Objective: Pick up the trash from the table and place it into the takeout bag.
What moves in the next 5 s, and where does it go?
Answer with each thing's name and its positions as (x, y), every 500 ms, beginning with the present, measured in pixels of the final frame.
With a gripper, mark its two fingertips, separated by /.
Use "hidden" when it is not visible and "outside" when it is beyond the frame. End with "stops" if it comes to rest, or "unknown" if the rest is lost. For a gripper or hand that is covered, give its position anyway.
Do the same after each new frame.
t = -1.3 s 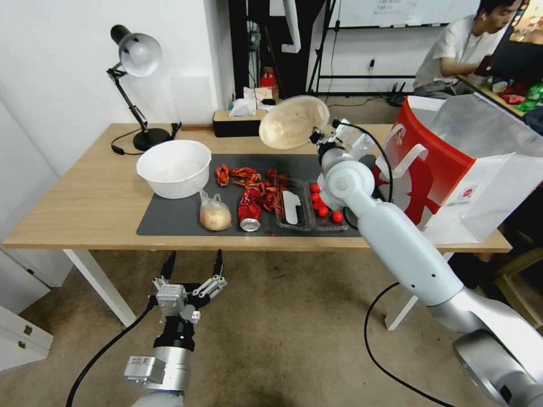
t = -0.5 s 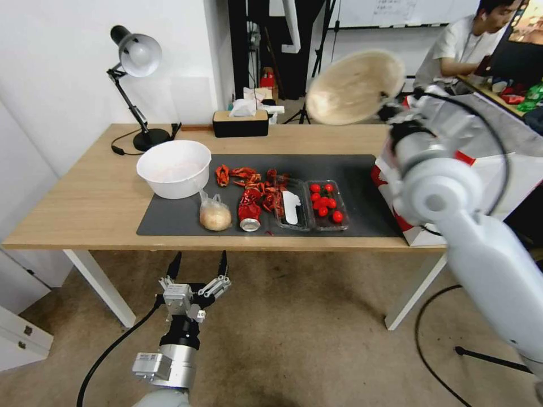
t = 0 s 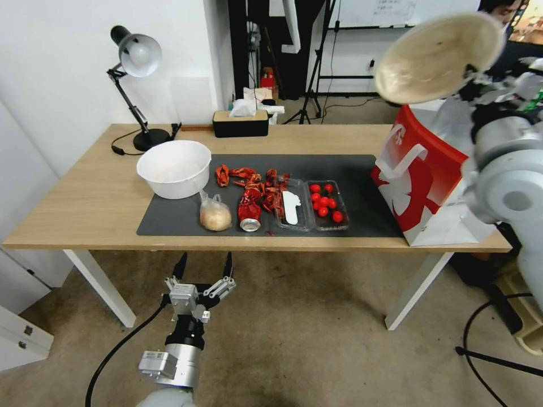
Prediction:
robot's left gripper: (188, 253)/(229, 253) (189, 253)/(230, 253) (191, 253)/(232, 253) (191, 254)/(232, 254) (192, 254)/(233, 254) (190, 253)/(232, 253) (189, 251)/(231, 251) (185, 248)/(227, 248) (186, 248)/(227, 248) (190, 245)/(230, 246) (195, 224)/(231, 226)
robot's right gripper: (468, 67)/(468, 67) (516, 85)/(516, 85) (522, 106)/(521, 105) (539, 110)/(509, 104) (542, 79)/(490, 63) (469, 83)/(427, 76) (433, 156)/(382, 164) (428, 226)/(381, 229) (419, 252)/(376, 253) (417, 251)/(374, 252) (412, 248)/(369, 249)

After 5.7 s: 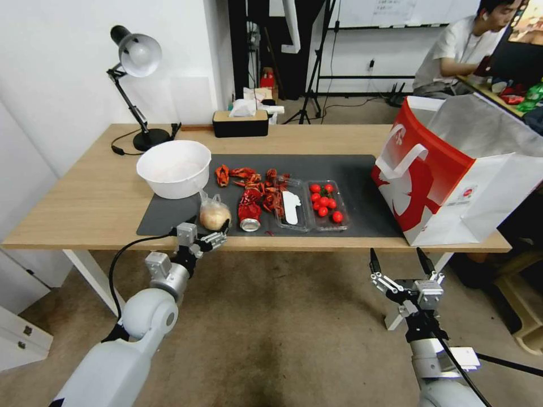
bun in clear plastic bag: (215, 214) (213, 210) (207, 209) (209, 196) (240, 160) (316, 120) (427, 85) (522, 83) (504, 98) (494, 107) hidden
robot's left gripper: (198, 218)/(230, 221) (203, 214)/(229, 217) (209, 214)/(218, 215) (212, 204)/(214, 204) (246, 163)/(248, 164) (312, 129)/(314, 130) (425, 96)/(427, 97) (508, 93)/(511, 94) (483, 112)/(485, 113) (471, 114)/(496, 125) (463, 106)/(510, 126)

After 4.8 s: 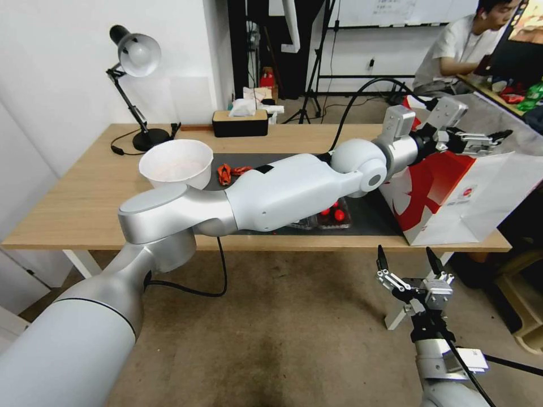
robot's left gripper: (465, 113)/(506, 132) (469, 71)/(526, 83) (344, 95)/(383, 103) (270, 119)/(305, 125) (227, 169)/(262, 178) (184, 205)/(224, 211) (164, 234)/(205, 238) (183, 227)/(223, 233) (211, 210)/(247, 219) (241, 214)/(273, 222) (241, 215)/(272, 222)
robot's right gripper: (426, 247)/(381, 245) (428, 246)/(382, 244) (429, 246)/(383, 245) (426, 246)/(381, 244) (422, 247)/(377, 245) (421, 245)/(376, 244) (421, 245)/(376, 244) (422, 246)/(377, 245) (415, 244)/(371, 244) (416, 248)/(371, 248) (417, 248)/(372, 247)

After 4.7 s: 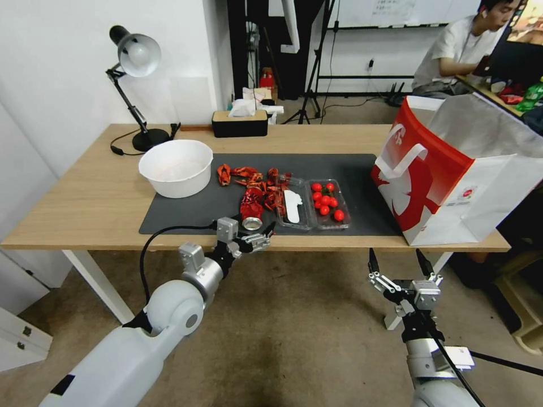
crushed red soda can: (252, 209) (252, 208) (252, 207) (260, 186) (294, 148) (364, 95) (448, 82) (502, 99) (496, 112) hidden hidden
robot's left gripper: (243, 215)/(275, 223) (239, 214)/(269, 220) (246, 216)/(263, 220) (246, 204)/(264, 208) (271, 158)/(289, 163) (354, 105)/(376, 112) (435, 89)/(462, 99) (479, 113)/(508, 126) (472, 124)/(502, 139) (454, 107)/(506, 128) (369, 97)/(414, 102)
robot's right gripper: (416, 249)/(372, 248) (417, 248)/(373, 247) (417, 247)/(373, 246) (418, 247)/(373, 247) (420, 248)/(375, 247) (426, 250)/(381, 248) (431, 252)/(385, 248) (433, 252)/(387, 249) stops

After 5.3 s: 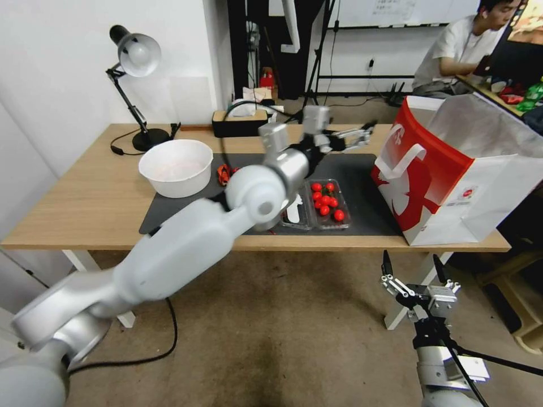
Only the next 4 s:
robot's left gripper: (332, 120)/(373, 122) (264, 149)/(298, 148) (213, 178)/(248, 177) (178, 194)/(214, 192) (152, 225)/(192, 225) (135, 241)/(176, 240) (137, 250)/(178, 249) stops
robot's right gripper: (433, 254)/(386, 250) (431, 255)/(384, 252) (425, 254)/(379, 252) (423, 251)/(377, 250) (422, 253)/(376, 252) stops

